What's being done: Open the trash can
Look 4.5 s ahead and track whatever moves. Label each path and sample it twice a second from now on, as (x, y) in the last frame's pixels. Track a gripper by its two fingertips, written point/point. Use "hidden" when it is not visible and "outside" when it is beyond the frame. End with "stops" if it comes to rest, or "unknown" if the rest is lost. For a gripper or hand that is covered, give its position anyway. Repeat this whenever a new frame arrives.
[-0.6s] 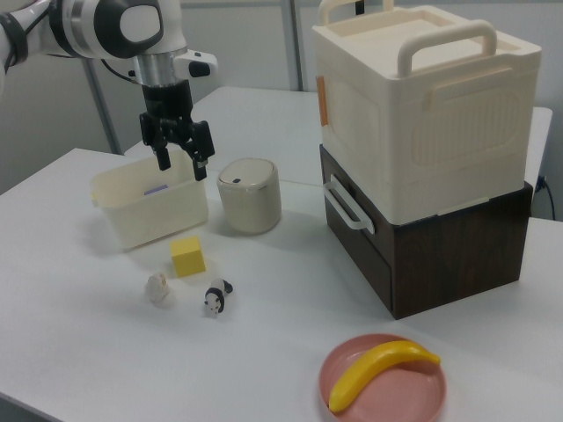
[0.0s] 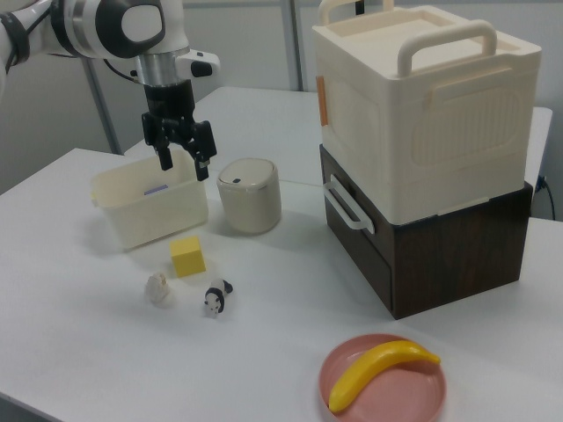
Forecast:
gripper: (203, 179)/(170, 170) (203, 180)/(169, 172) (208, 199)/(174, 191) (210, 217)/(173, 210) (220, 249)/(183, 244) (239, 227)/(203, 223) (242, 176)/(234, 175) (242, 166)/(242, 166) (241, 173)/(240, 173) (228, 150)/(227, 150)

